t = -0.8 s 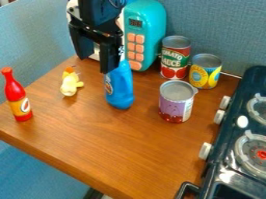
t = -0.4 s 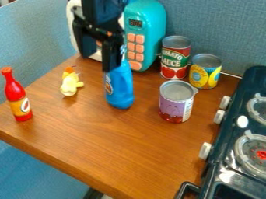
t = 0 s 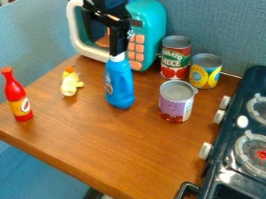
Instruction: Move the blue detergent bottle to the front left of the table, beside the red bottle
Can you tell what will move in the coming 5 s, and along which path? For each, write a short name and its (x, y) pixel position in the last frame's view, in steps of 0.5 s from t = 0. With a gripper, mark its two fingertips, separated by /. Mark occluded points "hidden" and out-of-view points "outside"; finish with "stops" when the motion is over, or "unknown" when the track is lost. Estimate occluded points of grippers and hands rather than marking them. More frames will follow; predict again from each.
blue detergent bottle: (119, 80) (119, 80) (119, 80) (120, 80) (121, 80) (111, 74) (86, 76) (69, 95) (62, 114) (55, 114) (55, 116)
black robot gripper: (97, 40)/(117, 54) (98, 41)/(117, 54) (99, 42)/(117, 54) (103, 45)/(118, 55) (110, 50)/(121, 57) (99, 46)/(109, 51) (71, 45)/(83, 50) (53, 63)/(65, 68) (45, 82)/(57, 88) (29, 83)/(44, 90) (28, 75)/(48, 85)

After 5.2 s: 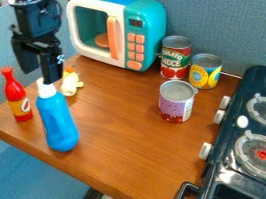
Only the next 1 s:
black robot gripper: (30, 71)/(52, 82) (82, 53)/(102, 65) (139, 45)/(162, 57)

